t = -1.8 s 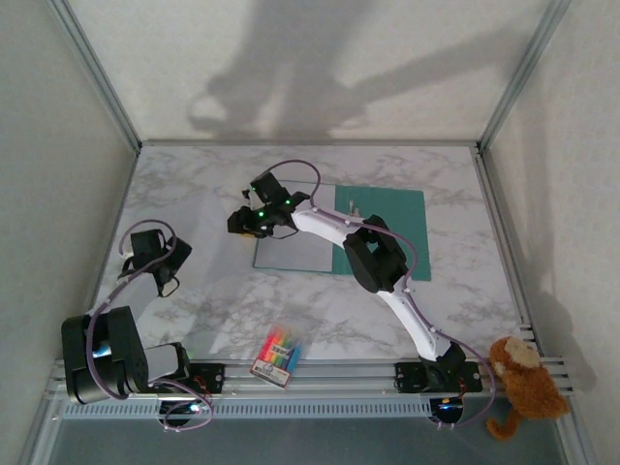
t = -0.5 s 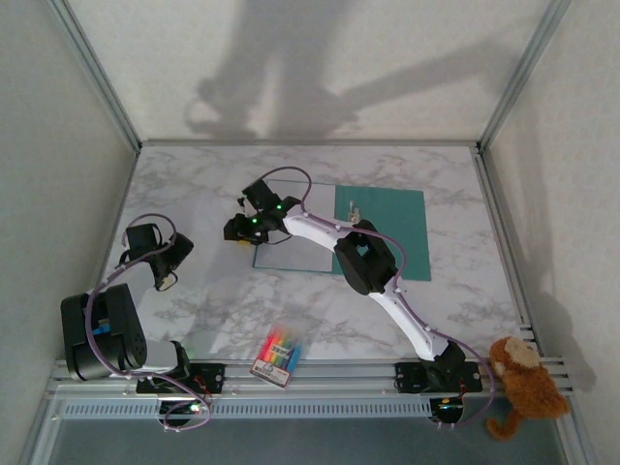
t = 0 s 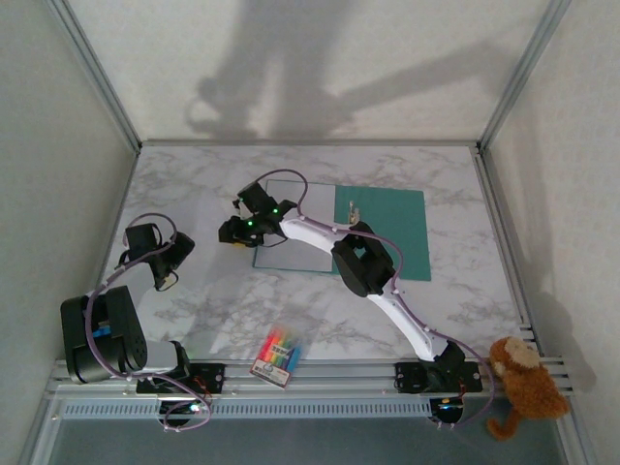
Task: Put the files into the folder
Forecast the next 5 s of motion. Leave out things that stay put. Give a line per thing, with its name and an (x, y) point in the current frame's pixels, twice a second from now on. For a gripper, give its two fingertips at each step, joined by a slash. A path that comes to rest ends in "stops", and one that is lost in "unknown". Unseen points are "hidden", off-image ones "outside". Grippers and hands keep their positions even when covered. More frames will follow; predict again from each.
robot's left gripper: (165, 270)/(185, 245) (165, 268)/(185, 244) (158, 267)/(179, 241) (160, 273)/(182, 248) (160, 272)/(182, 248) (161, 272)/(182, 248) (169, 265)/(188, 244) (175, 265)/(190, 246) (180, 263)/(191, 249) (183, 262)/(191, 251) (188, 258)/(195, 248)
robot's right gripper: (221, 242)/(232, 244) (218, 247)/(229, 249) (223, 244)/(235, 245) (221, 246)/(233, 246) (219, 251)/(231, 252) (214, 254)/(225, 255) (212, 255)/(223, 256) (211, 255)/(223, 257) (211, 255)/(222, 257) (211, 254)/(223, 256) (239, 207)/(250, 214)

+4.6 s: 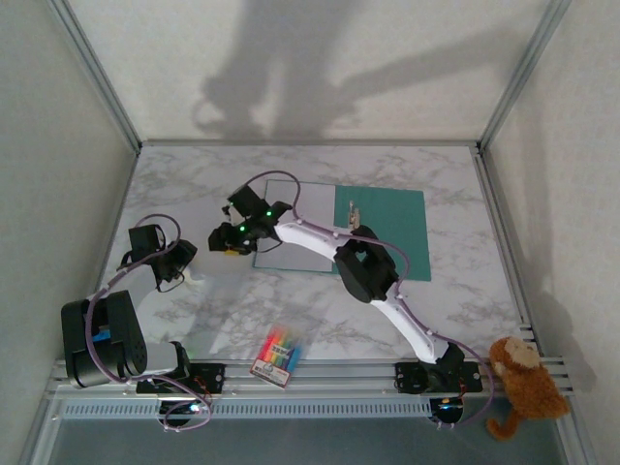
white paper sheet: (193, 240) (204, 230) (215, 219) (234, 207) (260, 195) (274, 194) (287, 193) (288, 194) stops
robot's left gripper: (184, 261)/(191, 251) (190, 257)/(196, 247) (200, 240)/(205, 230) (225, 212)/(230, 203) (245, 199)/(249, 191) (260, 194)/(263, 186) (262, 204)/(265, 197) (264, 205)/(267, 199) stops
robot's right gripper: (212, 250)/(225, 252) (249, 203)/(260, 212) (282, 204)/(288, 220) (294, 207)/(297, 227) (300, 205)/(300, 226) (304, 195)/(301, 215) (305, 188)/(300, 202) (303, 191)/(300, 201) stops

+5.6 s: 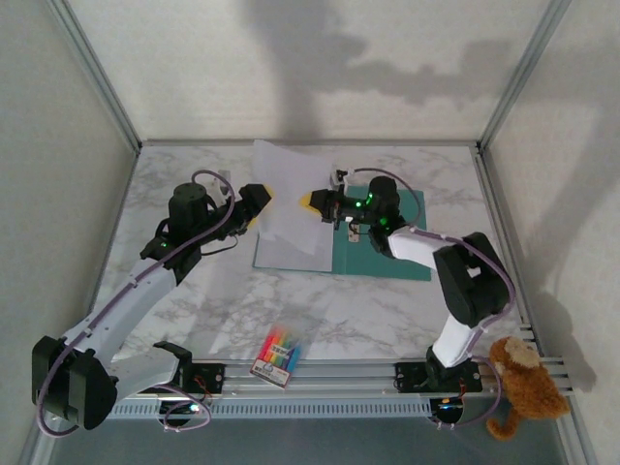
white paper sheet: (291, 198) (325, 195) (363, 195) (375, 191) (371, 191) (359, 193) (338, 197) (337, 226) (340, 237) (346, 243) (353, 249)
teal folder with metal clip: (343, 229) (343, 229) (343, 229) (343, 229) (334, 233) (317, 241) (310, 244) stops
robot's left gripper: (260, 209)/(272, 194) (251, 212)/(270, 195) (263, 226)/(282, 210) (279, 245)/(297, 231) (269, 254)/(288, 239) (242, 267)/(259, 249) (231, 274)/(247, 255) (230, 268)/(247, 249) stops
robot's right gripper: (301, 202)/(301, 202) (332, 197)/(332, 197) (370, 194)/(370, 194) (375, 195)/(375, 195) (372, 197)/(372, 197) (360, 197)/(360, 197) (336, 196)/(336, 196) (347, 225)/(347, 225) (360, 239)/(360, 239) (367, 246)/(367, 246) (372, 252)/(372, 252)

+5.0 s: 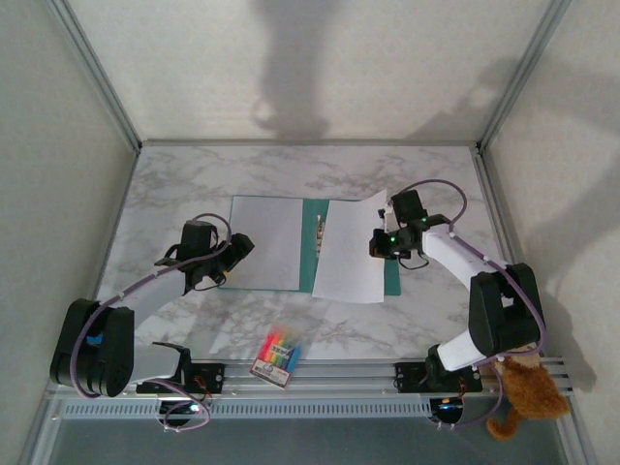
robot's right gripper: (372, 252)/(372, 252) (374, 253)/(374, 253) (374, 251)/(374, 251) (373, 249)/(373, 249) (372, 246)/(372, 246) (370, 240)/(370, 240) (372, 240)/(372, 240) (369, 237)/(369, 237) (368, 239)/(370, 239) (369, 238)/(376, 239) (370, 239)/(379, 240)

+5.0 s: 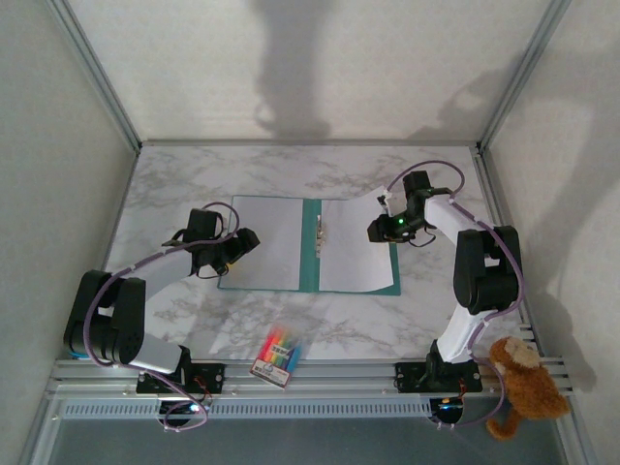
robot's left gripper: (235, 259)/(255, 243) (235, 258)/(255, 242) (235, 259)/(255, 243) (235, 257)/(255, 241) (235, 256)/(255, 240) (238, 237)/(258, 222) (272, 190)/(300, 186) (305, 192)/(329, 193) (315, 206)/(335, 209) (317, 212)/(336, 214) (321, 213)/(339, 216)
robot's right gripper: (370, 239)/(379, 240) (371, 242)/(385, 242) (376, 241)/(390, 242) (378, 241)/(393, 242) (381, 236)/(396, 239) (378, 224)/(392, 226) (373, 216)/(386, 219) (373, 227)/(386, 231) (372, 231)/(384, 237) stops

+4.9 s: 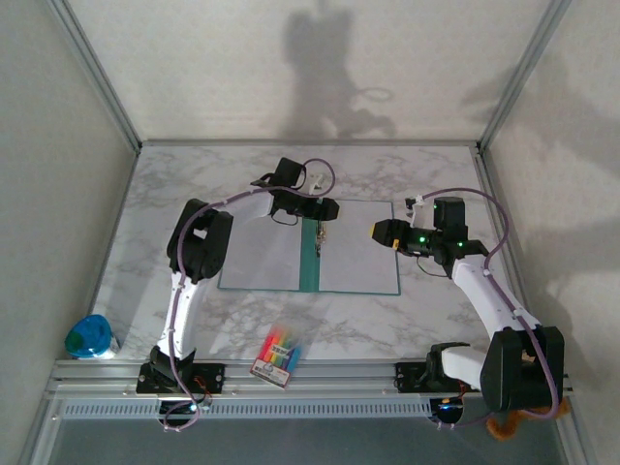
white paper sheet: (358, 246) (358, 246) (358, 246) (358, 246) (358, 246) (359, 246) (362, 244) (370, 238) (374, 234) stops
teal folder with metal clip: (310, 244) (310, 244) (310, 244) (310, 244) (310, 244) (310, 244) (314, 243) (323, 241) (328, 239) stops
robot's left gripper: (321, 213)/(339, 215) (324, 215)/(341, 218) (325, 218)/(341, 221) (325, 231)/(341, 235) (269, 218)/(291, 215) (245, 259)/(263, 252) (252, 271)/(268, 265) (273, 271)/(288, 265) stops
robot's right gripper: (370, 232)/(382, 237) (370, 232)/(382, 237) (370, 231)/(382, 237) (370, 231)/(382, 236) (371, 228)/(384, 237) (365, 217)/(378, 226) (347, 221)/(362, 228) (337, 223)/(355, 227) (330, 228)/(344, 230) (331, 231)/(342, 232) (332, 231)/(339, 232)

